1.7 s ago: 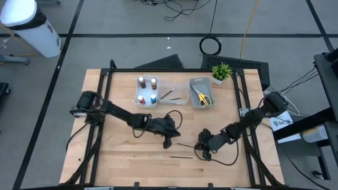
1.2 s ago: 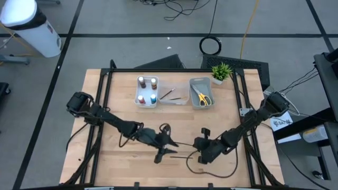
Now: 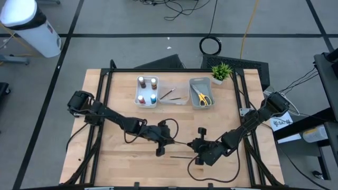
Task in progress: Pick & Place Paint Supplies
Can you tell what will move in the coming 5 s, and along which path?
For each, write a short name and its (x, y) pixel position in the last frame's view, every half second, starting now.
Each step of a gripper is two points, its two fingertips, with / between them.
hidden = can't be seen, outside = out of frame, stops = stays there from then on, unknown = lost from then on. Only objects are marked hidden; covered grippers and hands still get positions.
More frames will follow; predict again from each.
thin dark paintbrush: (179, 142) (179, 134) (177, 120) (173, 102) (169, 96) stops
thin dark paintbrush: (179, 157) (179, 157) (179, 157) (179, 157) (179, 157) (179, 157) (179, 157) (179, 159) (180, 158) (180, 159) (177, 143)
robot's left gripper: (174, 138)/(174, 142) (174, 138)/(174, 138) (177, 124)/(177, 125) (174, 99)/(174, 99) (170, 98)/(170, 98) (170, 101)/(172, 107) (168, 158)/(165, 167) (168, 156)/(168, 158) (165, 155)/(165, 155) stops
robot's right gripper: (187, 145)/(187, 145) (195, 144)/(195, 141) (197, 145)/(197, 140) (196, 144)/(196, 140) (195, 143)/(196, 140) (194, 148)/(193, 144) (189, 160)/(188, 156) (183, 160)/(183, 157) (189, 156)/(189, 155) (189, 167)/(189, 160) (191, 159)/(191, 159)

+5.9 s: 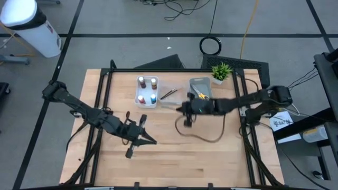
thin dark paintbrush: (171, 109) (173, 92) (173, 93) (169, 94) stops
robot's left gripper: (157, 143)/(157, 143) (158, 139)/(157, 141) (152, 134)/(151, 136) (131, 117)/(130, 119) stops
robot's right gripper: (175, 112)/(175, 112) (178, 93)/(179, 92) (186, 95)/(187, 94) (209, 100)/(209, 99) (212, 103)/(212, 102) (210, 106)/(210, 105) stops

